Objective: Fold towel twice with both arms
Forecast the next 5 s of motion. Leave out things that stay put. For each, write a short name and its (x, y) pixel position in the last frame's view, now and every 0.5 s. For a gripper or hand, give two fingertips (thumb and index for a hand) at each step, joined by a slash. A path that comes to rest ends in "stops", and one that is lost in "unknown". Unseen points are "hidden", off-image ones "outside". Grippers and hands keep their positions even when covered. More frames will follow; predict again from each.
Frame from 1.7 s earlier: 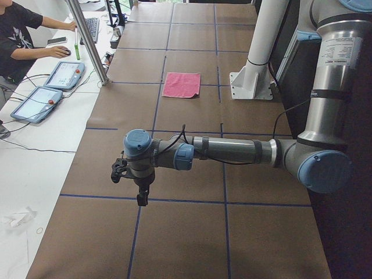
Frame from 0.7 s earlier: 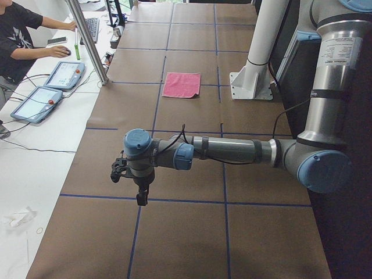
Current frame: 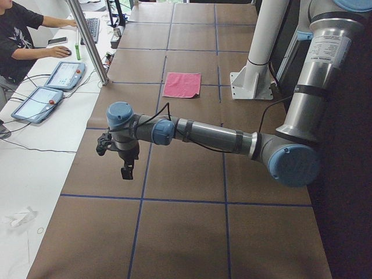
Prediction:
hand on the right: (75, 27)/(78, 25) (80, 25)/(84, 24) (85, 23)/(90, 23) (88, 22)/(95, 22) (88, 22)/(95, 22) (88, 22)/(95, 22) (86, 23)/(92, 24) (81, 26)/(86, 27) (76, 28)/(80, 30) stops
robot's left gripper: (131, 178)/(136, 160) (133, 134)/(137, 121) (151, 103)/(153, 91) (170, 88)/(170, 77) (182, 86)/(183, 76) (187, 89)/(187, 80) (191, 92)/(189, 83) (198, 94)/(193, 86) (199, 100)/(193, 92) stops
robot's right gripper: outside (165, 14)/(166, 9) (168, 33)/(170, 28) (179, 47)/(179, 41) (188, 55)/(188, 48) (194, 60)/(194, 53) (196, 62)/(197, 55) (198, 66)/(201, 59) (200, 67)/(203, 60) (201, 68)/(204, 61) (196, 71)/(200, 64)

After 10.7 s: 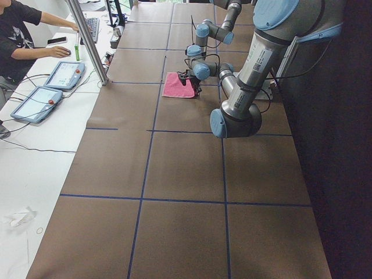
hand on the right: (76, 30)/(79, 31) (76, 30)/(79, 31) (76, 30)/(79, 31) (75, 30)/(78, 31) (72, 30)/(76, 28) (71, 30)/(74, 26) (72, 30)/(75, 26) stops
robot's left gripper: (197, 96)/(196, 96) (196, 96)/(196, 96) (196, 96)/(196, 96) (196, 96)/(196, 96) (193, 94)/(193, 94) (190, 91)/(190, 91) (188, 91)/(188, 91) (184, 92)/(184, 92) (181, 92)/(181, 92) (180, 90)/(180, 90) (179, 90)/(178, 89)
robot's right gripper: (198, 76)/(201, 72) (199, 75)/(199, 74) (199, 75)/(199, 74) (199, 74)/(199, 74) (196, 72)/(196, 72) (193, 70)/(193, 70) (190, 69)/(190, 69) (187, 69)/(187, 69) (185, 69)/(185, 69) stops

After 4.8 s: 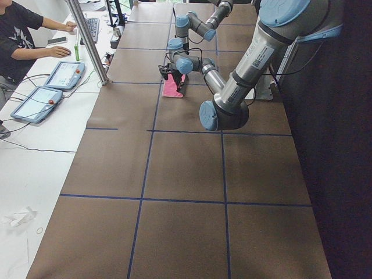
hand on the right: (72, 30)/(77, 26) (74, 27)/(78, 24) (75, 25)/(80, 23) stops
robot's left gripper: (179, 90)/(179, 90) (177, 89)/(177, 88) (175, 88)/(175, 88) (170, 90)/(169, 90) (167, 91)/(167, 91) (167, 92)/(165, 90) (166, 94)/(158, 87) (162, 97)/(155, 87) (166, 99)/(161, 87) (174, 100)/(171, 89) (177, 100)/(174, 90)
robot's right gripper: (185, 68)/(185, 68) (183, 66)/(183, 66) (179, 67)/(179, 67) (175, 67)/(175, 67) (173, 66)/(173, 66) (173, 67)/(173, 67) (167, 65)/(171, 61) (158, 54)/(165, 49) (164, 43)/(169, 38) stops

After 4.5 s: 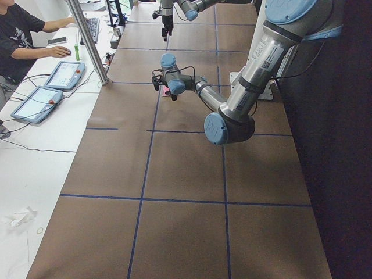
robot's left gripper: (174, 100)/(171, 89) (177, 100)/(174, 90) (175, 98)/(174, 92) (174, 99)/(173, 94) (175, 98)/(174, 93) (176, 98)/(175, 94) (176, 97)/(176, 95) (176, 95)/(176, 94) (175, 89)/(175, 88) (174, 78)/(174, 78) (172, 71)/(172, 71)

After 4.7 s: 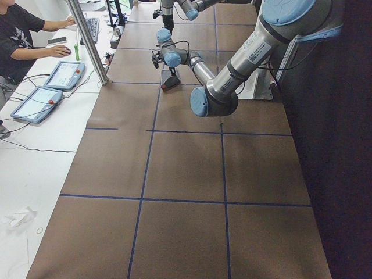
hand on the left: (63, 47)/(70, 50) (63, 47)/(70, 50) (63, 47)/(69, 50) (63, 47)/(69, 50) (61, 47)/(67, 50) (60, 47)/(65, 50) (57, 45)/(62, 48) (54, 43)/(59, 45) (52, 41)/(57, 42) (56, 42)/(61, 42) (60, 42)/(65, 42)
hand on the right: (71, 25)/(76, 23) (71, 25)/(76, 23) (71, 25)/(76, 23) (71, 26)/(76, 23) (58, 28)/(61, 28) (43, 31)/(45, 33) (42, 36)/(45, 36) (45, 40)/(48, 40) (46, 44)/(51, 42) outside outside
robot's left gripper: (174, 76)/(174, 75) (171, 69)/(171, 69) (171, 65)/(171, 64) (172, 64)/(172, 64) (176, 65)/(176, 65) (176, 64)/(176, 64) (176, 64)/(176, 63) (176, 64)/(175, 56) (166, 67)/(165, 57) (151, 90)/(154, 78) (137, 124)/(143, 110)
robot's right gripper: (166, 42)/(171, 36) (166, 41)/(171, 36) (166, 41)/(171, 35) (167, 40)/(171, 35) (168, 39)/(173, 34) (169, 39)/(173, 34) (170, 38)/(175, 33) (170, 37)/(175, 32) (167, 33)/(172, 28) (167, 21)/(170, 16) (178, 5)/outside

